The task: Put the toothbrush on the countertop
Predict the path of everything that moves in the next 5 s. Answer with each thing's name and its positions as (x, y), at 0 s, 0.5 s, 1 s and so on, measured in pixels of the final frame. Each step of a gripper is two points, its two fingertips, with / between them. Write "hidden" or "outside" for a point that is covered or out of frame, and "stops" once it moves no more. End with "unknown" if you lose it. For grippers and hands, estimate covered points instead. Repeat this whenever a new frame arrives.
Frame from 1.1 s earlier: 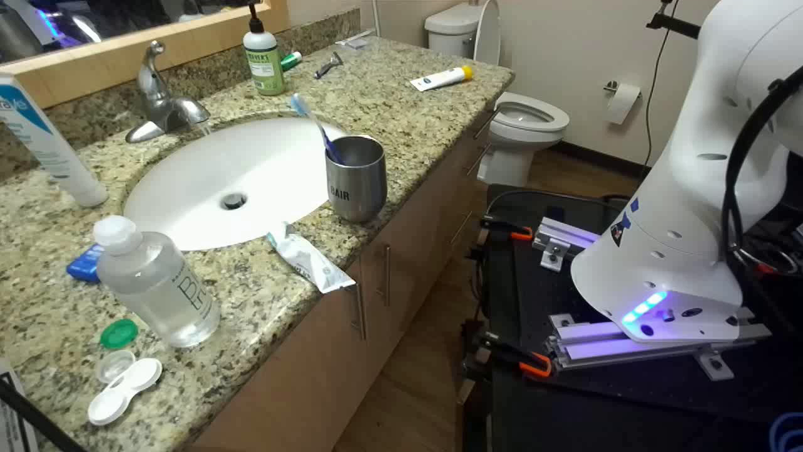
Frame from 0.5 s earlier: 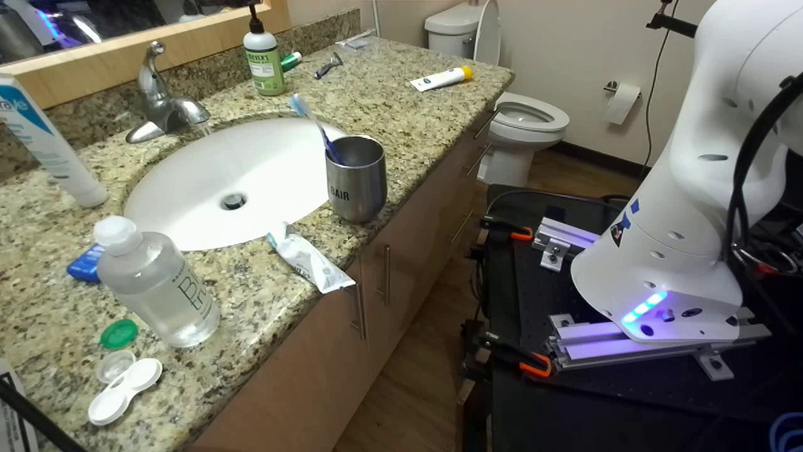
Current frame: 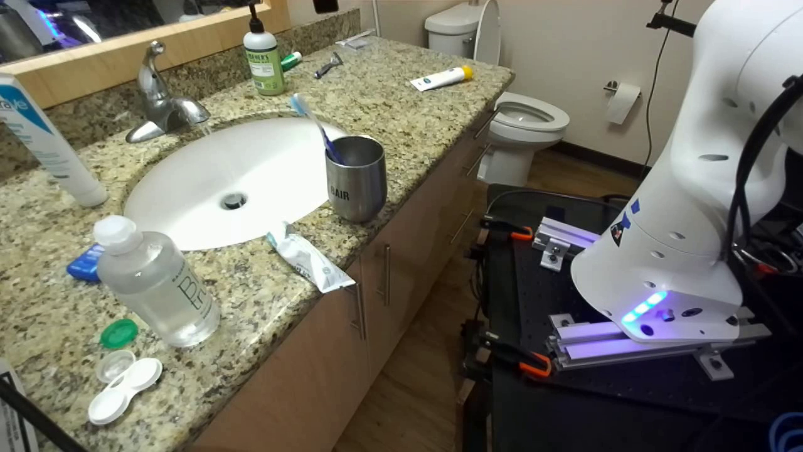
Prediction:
blue toothbrush: (330, 148) (330, 148) (330, 148) (330, 148) (331, 148) (337, 145) (324, 111) (313, 21) hidden hidden hidden
gripper: outside/(327, 9) (319, 63)/(313, 90) (320, 73)/(315, 100) (315, 94)/(312, 124) (319, 107)/(318, 126) (327, 120)/(327, 122) (316, 87)/(316, 89) outside outside outside outside

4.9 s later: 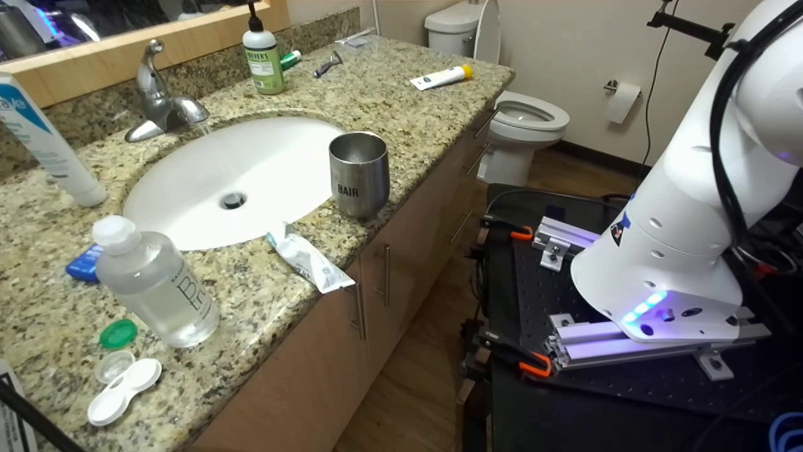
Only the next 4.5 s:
blue toothbrush: hidden hidden hidden hidden (419, 13) (424, 16) (442, 28) (468, 43) (457, 35) (428, 33)
gripper: outside outside outside outside outside outside (463, 27)/(461, 27) (477, 40)/(475, 39) (466, 27)/(465, 25) (442, 26)/(440, 25)

